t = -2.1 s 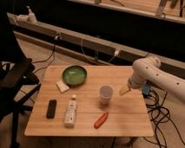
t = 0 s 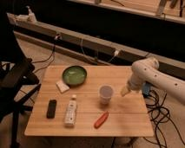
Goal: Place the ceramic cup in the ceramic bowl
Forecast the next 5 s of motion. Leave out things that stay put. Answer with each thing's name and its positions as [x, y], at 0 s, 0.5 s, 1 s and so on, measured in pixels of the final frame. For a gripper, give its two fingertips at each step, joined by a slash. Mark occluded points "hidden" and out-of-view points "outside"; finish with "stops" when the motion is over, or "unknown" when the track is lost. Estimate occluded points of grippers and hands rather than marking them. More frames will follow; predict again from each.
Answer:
robot's right gripper: [124, 95]/[135, 92] [125, 96]/[134, 93] [120, 95]/[133, 91] [122, 88]/[139, 85] [114, 90]/[130, 86] [111, 91]/[120, 89] [109, 91]/[118, 88] [105, 87]/[116, 84] [104, 86]/[121, 81] [106, 87]/[123, 83] [108, 93]/[124, 91]

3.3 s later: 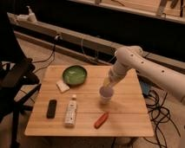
pale lavender ceramic cup: [106, 94] [106, 94] [106, 94] [105, 94] [105, 94] [105, 94] [104, 94] [104, 94] [101, 92] [97, 89] [94, 87]
robot's right gripper: [105, 87]/[114, 84] [103, 87]/[119, 81] [105, 86]/[122, 81] [107, 90]/[123, 87] [108, 96]/[121, 94] [110, 97]/[119, 96] [107, 94]/[117, 92] [107, 89]/[113, 88] [109, 92]/[110, 92] [105, 89]/[106, 88] [97, 78]/[98, 77]

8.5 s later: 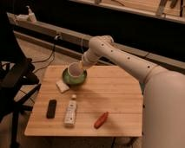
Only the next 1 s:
robot's right gripper: [83, 69]/[84, 69] [82, 68]/[85, 68] [78, 69]/[86, 68]

